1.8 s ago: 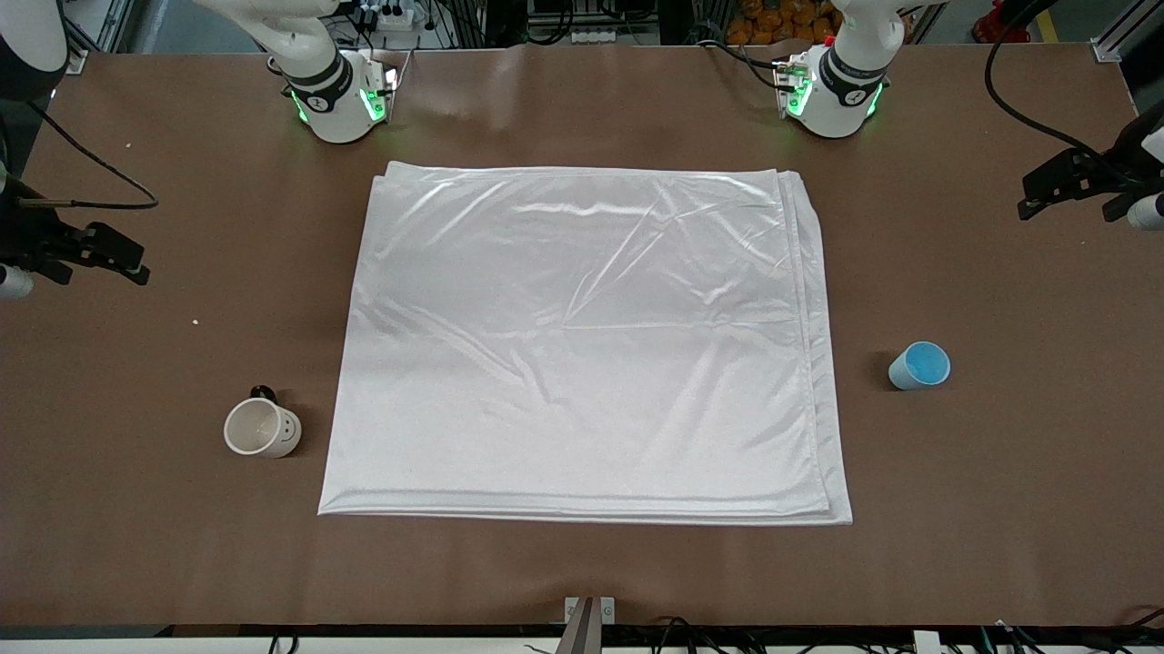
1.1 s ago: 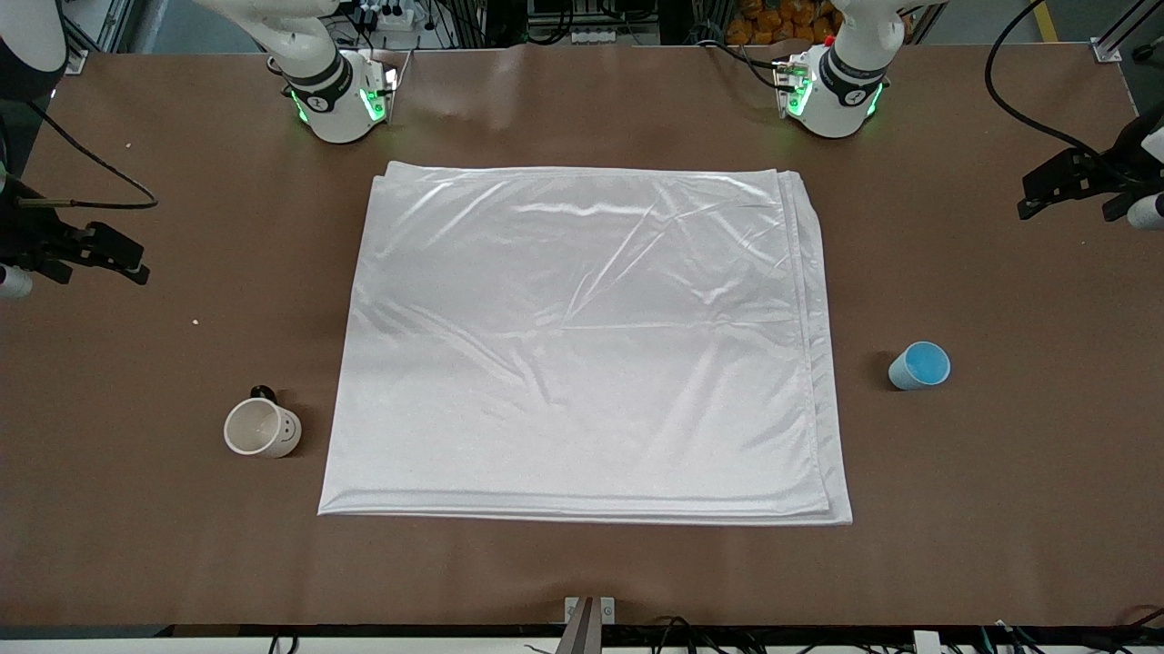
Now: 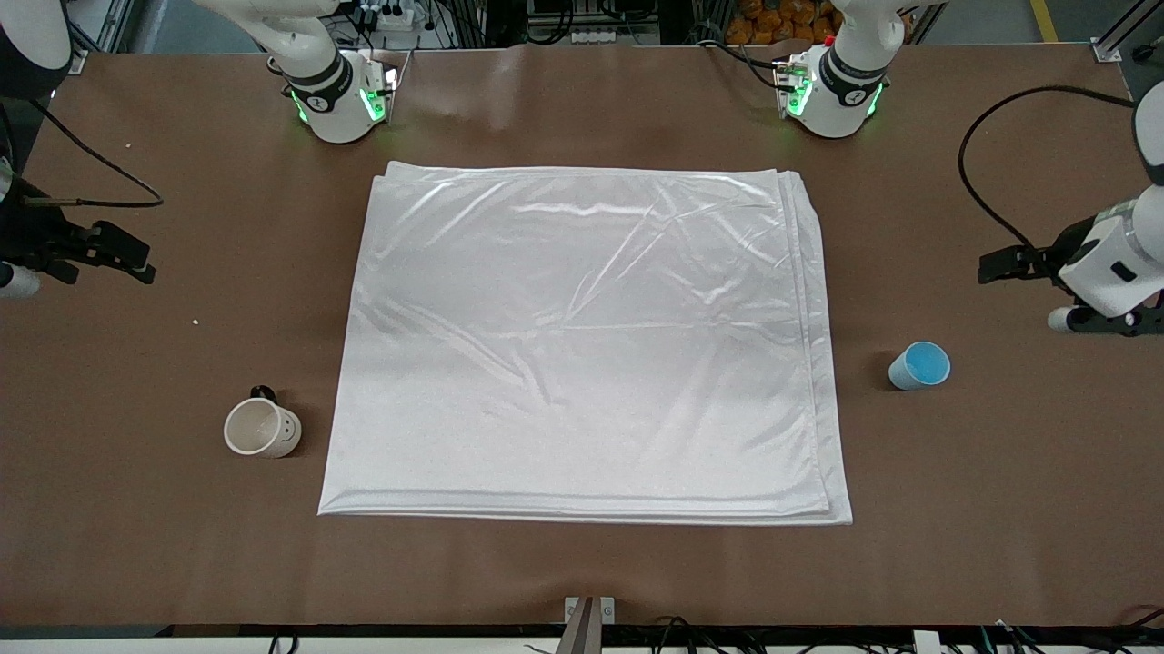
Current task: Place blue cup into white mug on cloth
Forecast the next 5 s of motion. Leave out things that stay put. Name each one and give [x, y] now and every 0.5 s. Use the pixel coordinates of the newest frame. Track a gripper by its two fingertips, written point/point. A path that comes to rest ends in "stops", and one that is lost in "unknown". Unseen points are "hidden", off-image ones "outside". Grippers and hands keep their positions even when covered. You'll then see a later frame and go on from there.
white mug: [262, 425] [262, 425] [262, 425] [262, 425] [262, 425] [262, 425] [260, 428] [257, 433] [266, 435] [356, 421] [458, 405]
blue cup: [919, 365] [919, 365] [919, 365] [919, 365] [919, 365] [919, 365] [925, 370] [936, 378] [946, 387] [888, 384] [818, 376]
left gripper: [151, 282]/[147, 260] [171, 294]/[167, 272] [221, 344]/[219, 330] [254, 379]/[252, 365] [269, 395]/[271, 379] [267, 401]/[278, 389] [264, 403]/[276, 392] [261, 407]/[274, 396] [269, 404]/[284, 392] [358, 388]/[376, 375] [462, 369]/[482, 356]
right gripper: [980, 282]/[982, 262] [940, 331]/[940, 316] [922, 359]/[922, 346] [921, 372]/[921, 360] [919, 374]/[919, 362] [926, 373]/[927, 363] [936, 375]/[937, 366] [948, 380]/[950, 371] [963, 386]/[965, 377] [903, 386]/[905, 376] [825, 380]/[827, 371]

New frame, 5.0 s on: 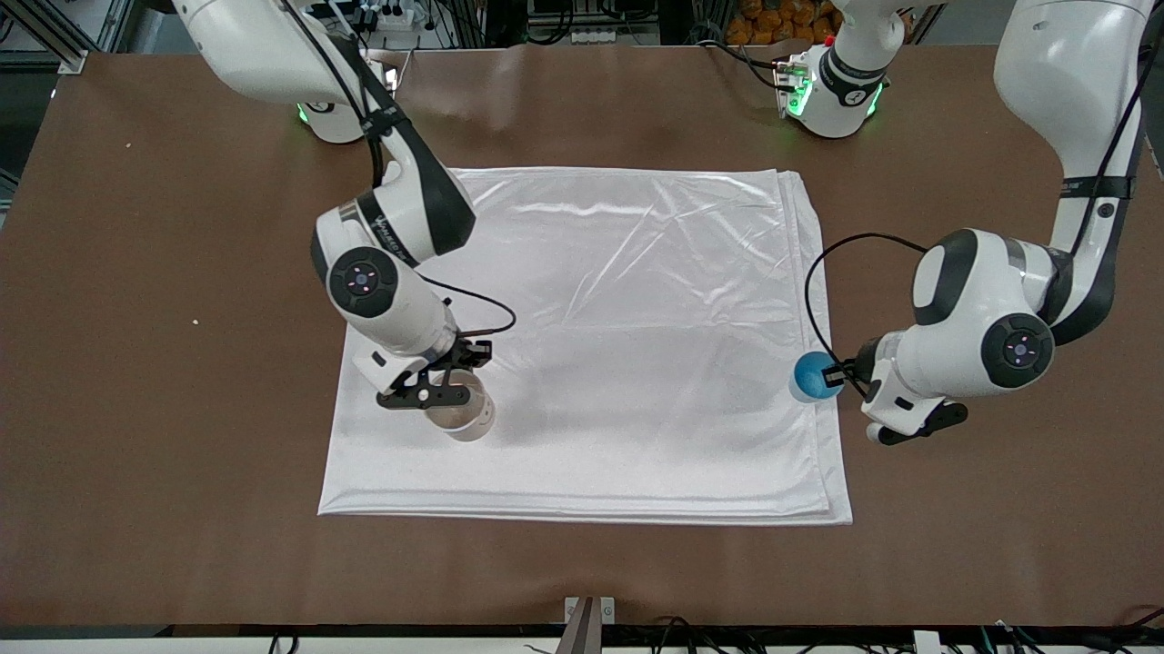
white mug: [460, 405] [536, 378] [584, 347] [598, 334] stops
blue cup: [817, 376] [800, 374] [775, 367] [751, 363] [726, 360] [702, 354] [669, 341] [615, 329] [596, 326] stops
left gripper: [464, 369]/[484, 356] [542, 347]/[562, 334] [587, 316]/[607, 304] [598, 307]/[617, 294] [597, 305]/[626, 291] [612, 280]/[636, 268] [563, 276]/[577, 259] [441, 298]/[450, 277] [299, 318]/[303, 297] [192, 330]/[192, 310] [148, 326]/[148, 305]
right gripper: [824, 380]/[826, 371] [806, 376]/[808, 367] [777, 371]/[777, 362] [755, 367]/[755, 358] [726, 362]/[726, 352] [702, 353]/[702, 343] [668, 339]/[668, 330] [615, 326]/[615, 317] [593, 322]/[594, 313] stops

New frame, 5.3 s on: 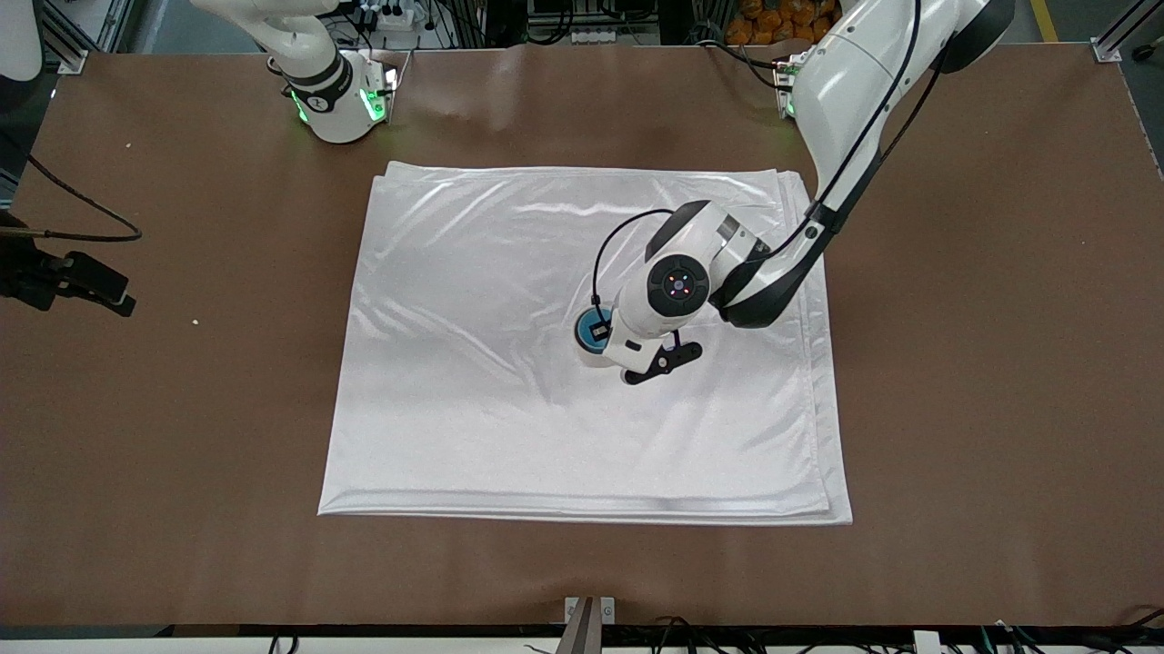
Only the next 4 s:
left gripper: [129, 314]/[127, 292] [137, 308]/[133, 286] [144, 293]/[140, 269] [136, 268]/[133, 245] [136, 256]/[135, 233] [133, 256]/[131, 233] [127, 260]/[125, 236] [132, 271]/[130, 248] [134, 278]/[132, 254]
right gripper: [593, 334]/[595, 325] [604, 347]/[603, 331] [683, 382]/[678, 368] [816, 408]/[812, 391] [896, 402]/[894, 383] [978, 361]/[978, 339] [1031, 314]/[1032, 287] [1032, 264]/[1036, 235] [1023, 241]/[1028, 212]

